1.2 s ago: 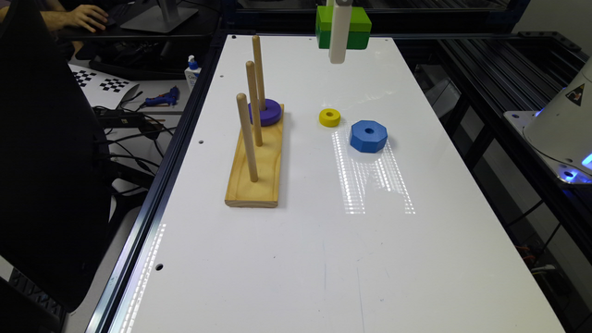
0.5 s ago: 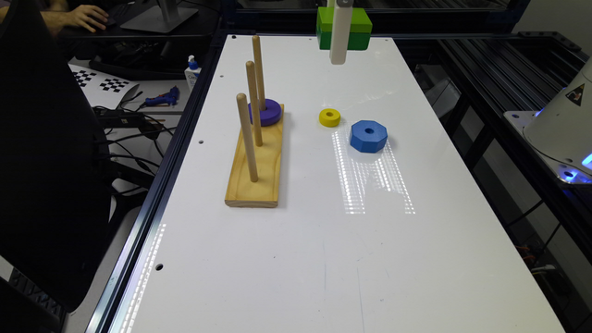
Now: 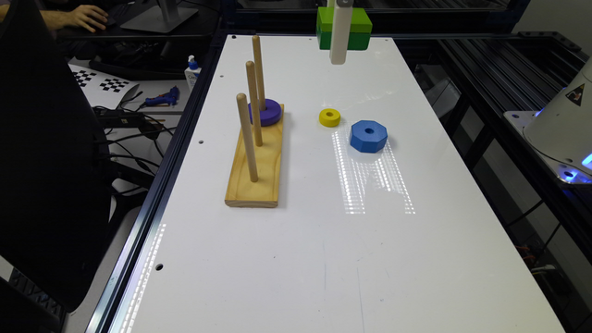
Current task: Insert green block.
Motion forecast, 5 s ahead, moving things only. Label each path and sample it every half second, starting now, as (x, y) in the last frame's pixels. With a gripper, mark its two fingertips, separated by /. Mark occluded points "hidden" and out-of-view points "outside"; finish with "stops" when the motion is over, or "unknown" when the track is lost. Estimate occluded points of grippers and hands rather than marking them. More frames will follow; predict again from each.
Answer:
green block: (344, 29) (344, 29) (318, 29) (282, 37) (257, 45) (246, 49) (244, 54) (245, 65) (244, 75) (244, 83) (245, 89)
white robot gripper: (338, 63)/(329, 40) (338, 63)/(329, 40) (310, 64)/(306, 41) (275, 71)/(274, 47) (250, 80)/(253, 55) (240, 85)/(244, 59) (238, 90)/(242, 65) (239, 102)/(243, 74) (238, 112)/(243, 84) (237, 119)/(242, 90) (239, 125)/(243, 96)

